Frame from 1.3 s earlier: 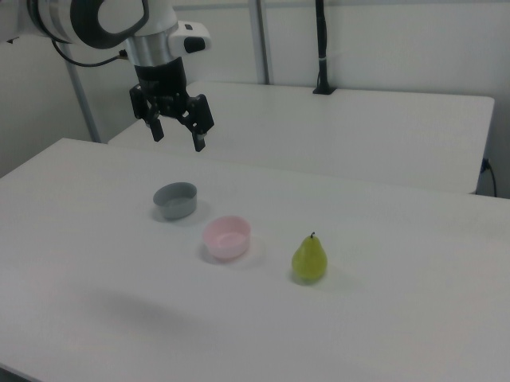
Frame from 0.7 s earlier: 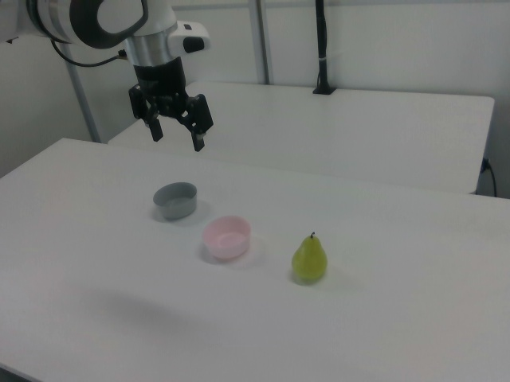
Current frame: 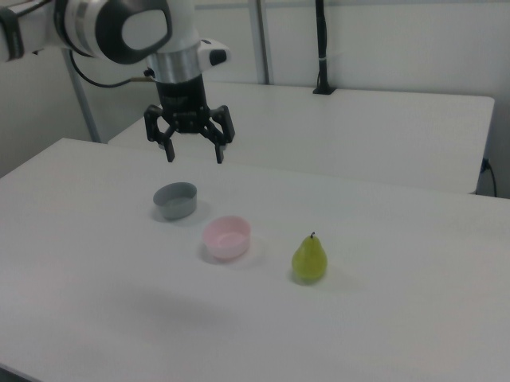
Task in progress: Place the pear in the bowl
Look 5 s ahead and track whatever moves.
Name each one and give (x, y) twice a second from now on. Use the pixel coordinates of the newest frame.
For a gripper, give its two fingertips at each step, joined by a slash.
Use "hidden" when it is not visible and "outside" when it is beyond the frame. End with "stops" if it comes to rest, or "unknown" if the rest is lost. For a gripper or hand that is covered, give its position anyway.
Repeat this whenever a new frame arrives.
green pear: (309, 259) (309, 259) (309, 259) (309, 259) (309, 259) (303, 251) (291, 236) (280, 221) (252, 199) (211, 172) (197, 167)
gripper: (219, 161)/(175, 160) (266, 176)/(225, 178) (308, 207)/(267, 207) (320, 239)/(281, 236) (328, 247)/(290, 244) (325, 250)/(299, 248) (323, 248)/(303, 247) (308, 223)/(288, 222) (259, 179)/(239, 177) (208, 145)/(188, 143) (204, 153)/(186, 150)

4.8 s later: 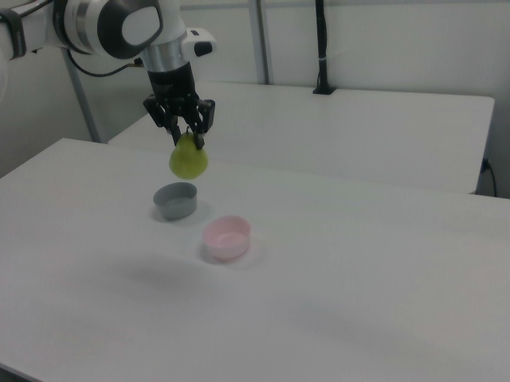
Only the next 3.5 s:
green pear: (188, 157) (208, 181) (218, 199) (221, 213) (225, 227) stops
gripper: (201, 147)/(182, 145) (218, 169)/(200, 166) (234, 199)/(217, 196) (236, 216)/(219, 213) (235, 222)/(216, 218) (239, 204)/(207, 197) (224, 173)/(189, 166) (199, 157)/(163, 150)

